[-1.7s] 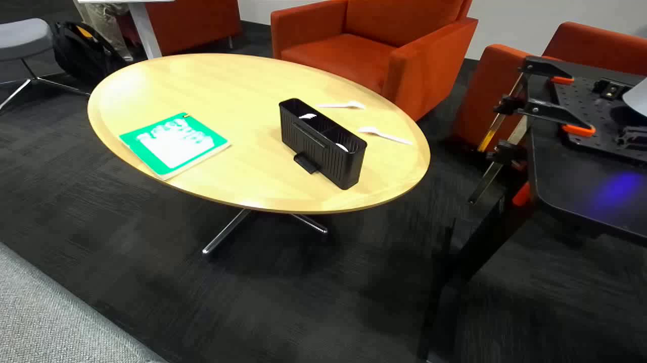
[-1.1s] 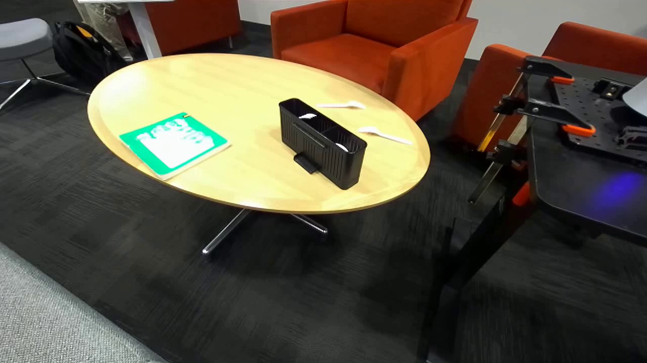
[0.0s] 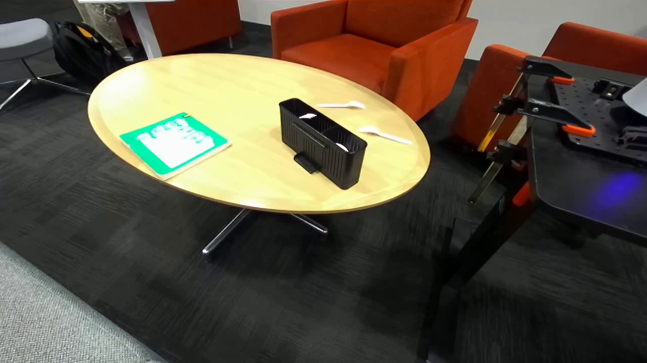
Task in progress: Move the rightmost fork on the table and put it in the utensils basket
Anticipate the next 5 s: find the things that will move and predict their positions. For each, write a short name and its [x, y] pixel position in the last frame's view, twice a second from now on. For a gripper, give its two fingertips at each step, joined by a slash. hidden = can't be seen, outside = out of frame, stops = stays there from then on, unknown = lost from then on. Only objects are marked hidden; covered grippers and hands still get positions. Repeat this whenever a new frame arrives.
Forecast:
white plastic fork: [343, 105] [343, 105] [343, 105] [343, 105] [343, 105] [343, 105] [343, 105] [343, 104] [343, 103] [356, 83] [374, 57]
gripper: outside [366, 39]/[372, 50] [365, 49]/[371, 61] [357, 61]/[364, 72] [347, 76]/[353, 89] [344, 87]/[348, 101] [342, 91]/[345, 105] [342, 99]/[344, 107] [342, 104]/[343, 105] [350, 91]/[351, 92] [376, 52]/[376, 53]

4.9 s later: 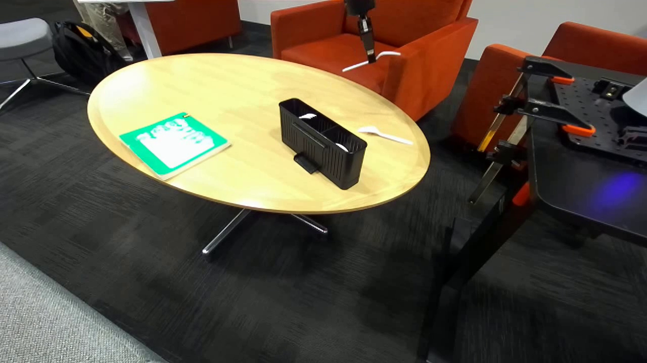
white plastic fork: [372, 59] [378, 49] [384, 38] [383, 34] [369, 41] [355, 49] [340, 59] [325, 72] [317, 80] [314, 93] [311, 106]
gripper: [372, 62]/[372, 62] [377, 57]/[377, 58] [386, 56]/[386, 56] [380, 31]/[378, 30] [355, 51]/[351, 50] [354, 56]/[350, 55] [339, 66]/[334, 65] [325, 80]/[321, 79] [318, 87]/[314, 86] [322, 91]/[303, 86] [321, 68]/[285, 57]

